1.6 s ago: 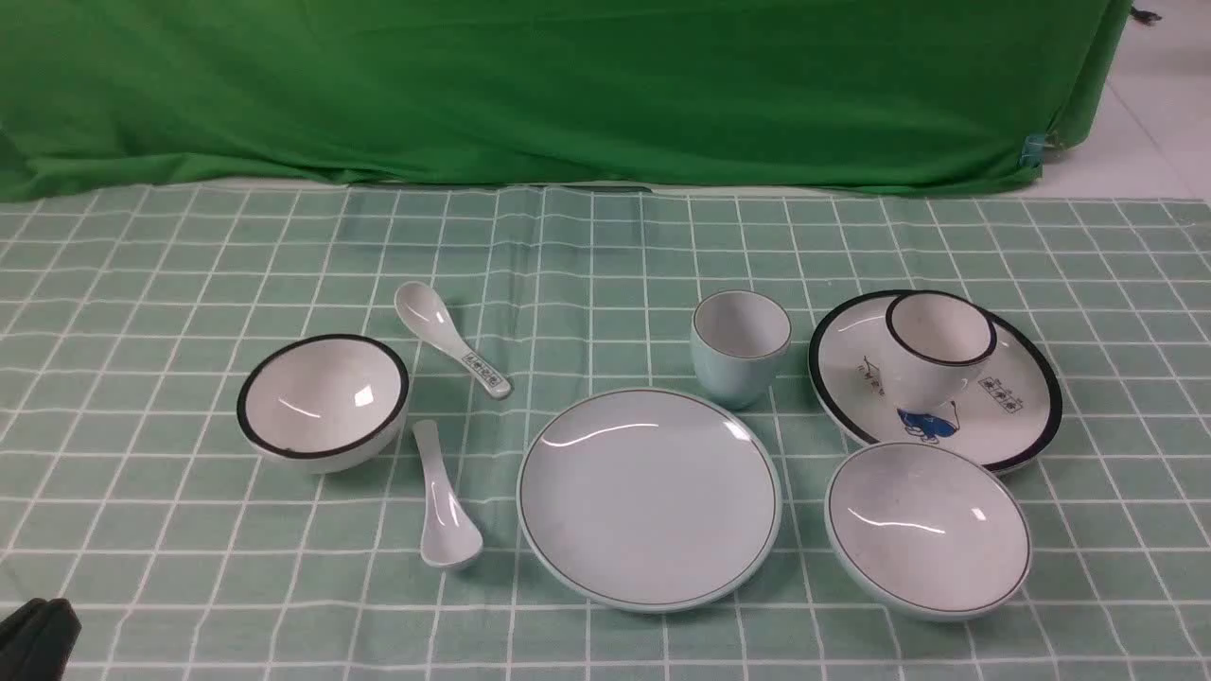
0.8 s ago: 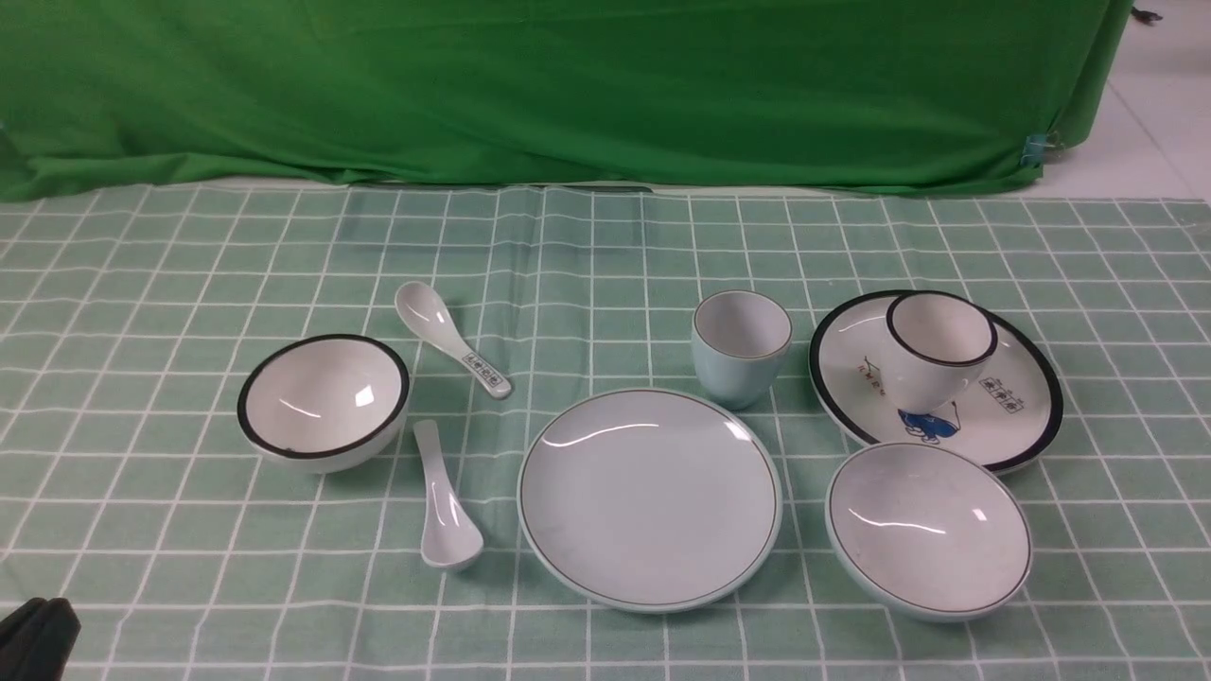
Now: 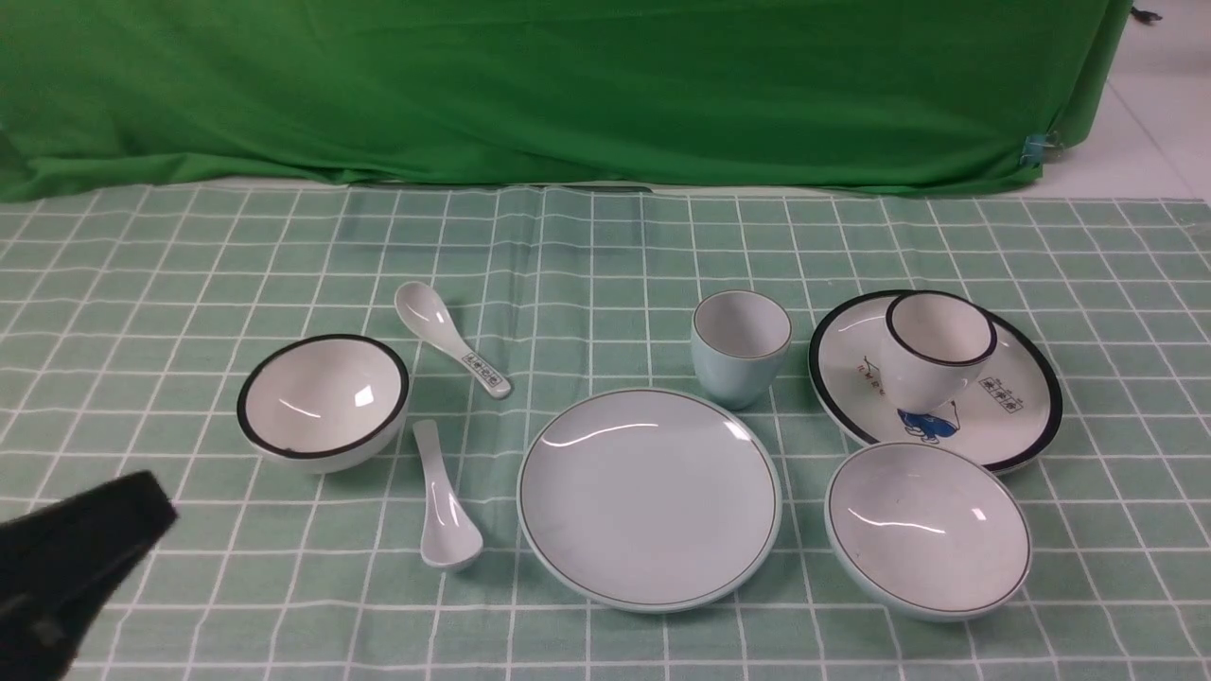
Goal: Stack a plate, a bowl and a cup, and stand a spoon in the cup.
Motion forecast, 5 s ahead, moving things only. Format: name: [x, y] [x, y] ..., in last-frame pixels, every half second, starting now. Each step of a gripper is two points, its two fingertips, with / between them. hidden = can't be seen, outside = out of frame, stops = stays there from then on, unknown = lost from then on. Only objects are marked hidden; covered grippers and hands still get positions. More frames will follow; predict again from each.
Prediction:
pale blue shallow bowl: [927, 530] [927, 530] [927, 530] [927, 530] [927, 530] [927, 530] [927, 531] [799, 493] [694, 471] [666, 480] [655, 488]
robot's left gripper: [134, 501]/[136, 500] [393, 509]/[394, 509] [435, 450]/[435, 450] [368, 423]/[369, 424] [332, 504]/[333, 505] [316, 526]/[317, 528] [317, 541]/[318, 543] [311, 567]/[312, 569] stops
robot's right gripper: outside outside outside outside [894, 574]/[934, 525] [830, 581]/[870, 540] [848, 576]/[866, 557] [693, 504]/[701, 493] [604, 527]/[612, 516] [586, 540]/[612, 505] [572, 513]/[616, 462]

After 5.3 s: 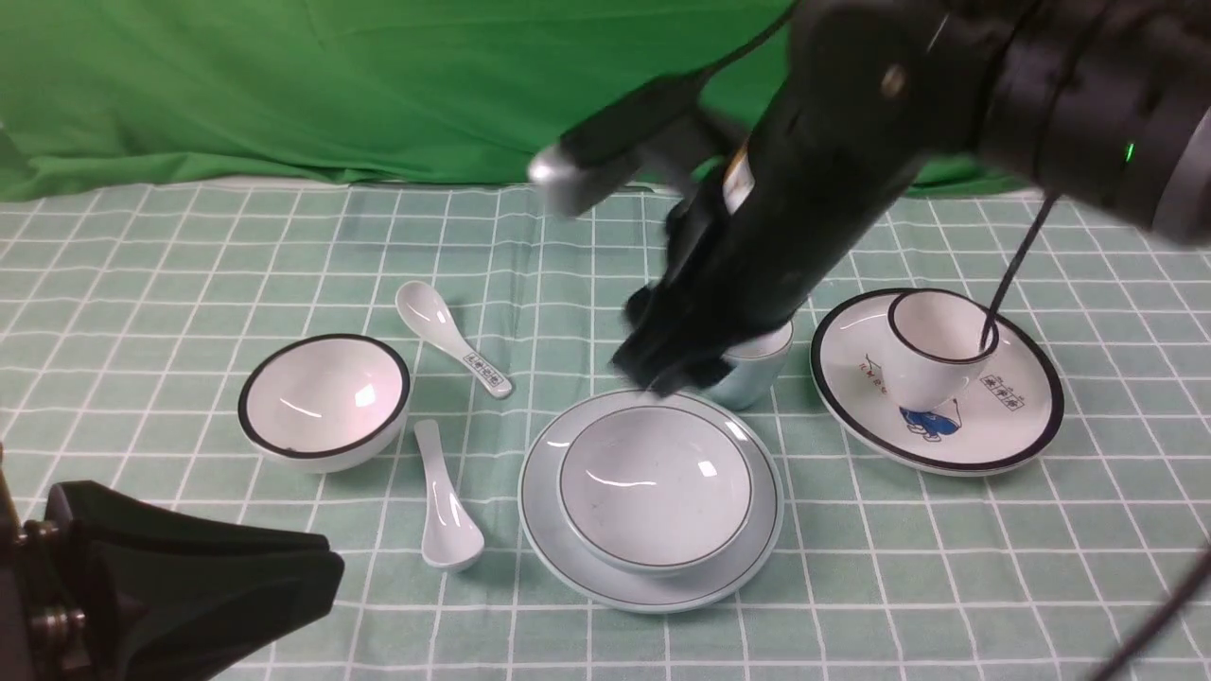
pale blue cup: [740, 348] [740, 348] [741, 349] [734, 370] [710, 421] [686, 462] [669, 465] [663, 461] stops
robot's left gripper: [311, 575]/[312, 577] [310, 583]/[311, 585] [310, 584]/[311, 585] [310, 590]/[311, 592] [292, 587]/[293, 589] [289, 603]/[290, 605] [289, 598]/[290, 600] [365, 636]/[367, 637] [524, 618]/[526, 619] [415, 480]/[431, 482] [398, 486]/[461, 487]
robot's right gripper: [670, 333]/[717, 292] [724, 331]/[763, 299] [692, 331]/[730, 300] [698, 371]/[716, 355] [666, 320]/[674, 313] [619, 467]/[626, 459] [599, 485]/[621, 462] [666, 402]/[702, 366] [913, 494]/[921, 484] [975, 516]/[985, 501] [976, 520]/[987, 504]

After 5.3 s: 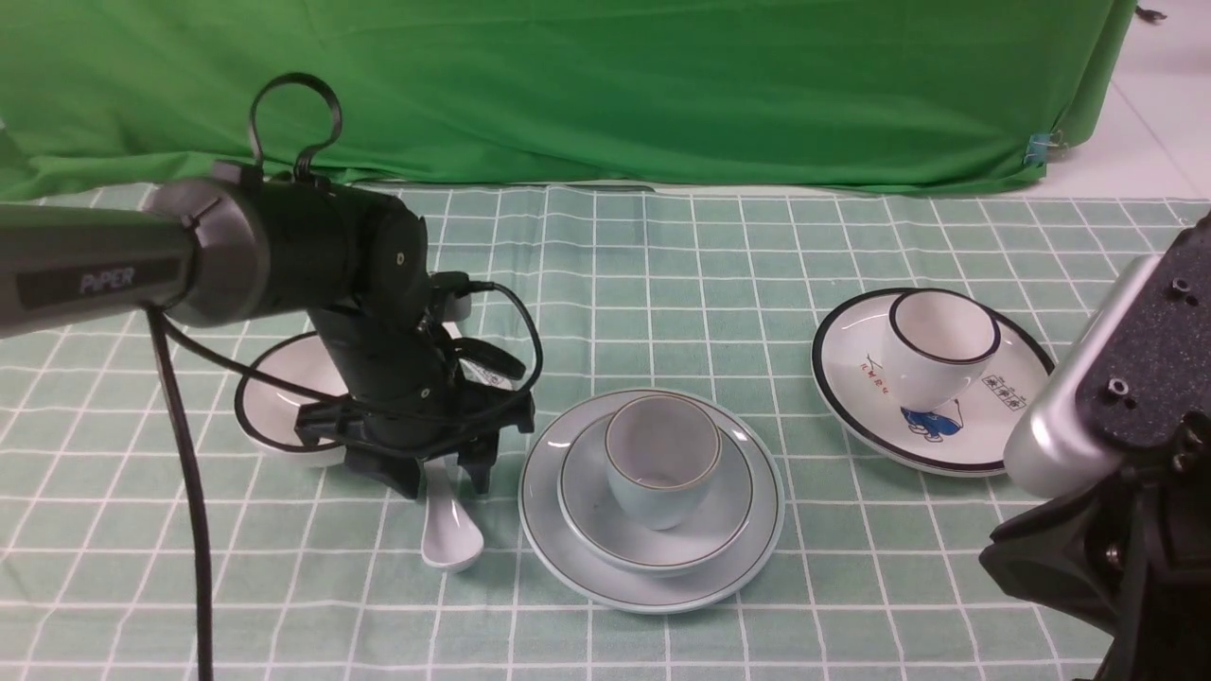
plain white ceramic spoon: [445, 501] [445, 501] [445, 501] [441, 509] [675, 308] [698, 334] [682, 382] [676, 406] stops
robot's left gripper: [414, 485]/[476, 483] [425, 481]/[468, 480] [417, 485]/[468, 485] [444, 489]/[463, 491] [686, 267]/[709, 277] [690, 271]/[709, 281] [704, 354]/[720, 364] [680, 361]/[728, 388] [546, 270]/[574, 281] [264, 492]/[265, 492] [296, 655]/[297, 656]
robot's right gripper: [979, 526]/[990, 508] [994, 546]/[1006, 525] [997, 552]/[1010, 530] [1011, 549]/[1024, 526] [1011, 548]/[1025, 524] [1004, 538]/[1019, 512] [1003, 537]/[1018, 510] [1001, 535]/[1017, 508] [1103, 439]/[1122, 410] outside [1209, 471]/outside

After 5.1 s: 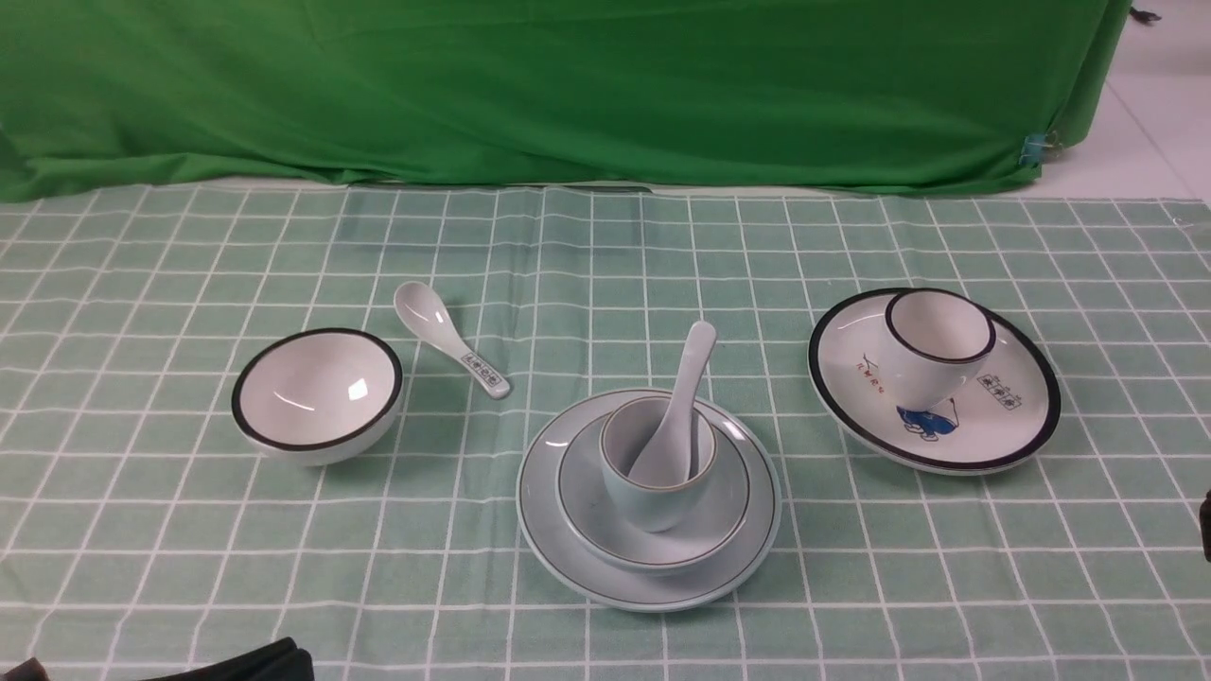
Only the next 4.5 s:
robot's left gripper: [294, 665]/[295, 666] [294, 666]/[295, 668] [294, 665]/[295, 667] [294, 665]/[295, 666] [284, 615]/[286, 616] outside [13, 621]/[15, 621] stops
robot's right gripper: [1209, 471]/outside outside outside outside outside outside outside stops

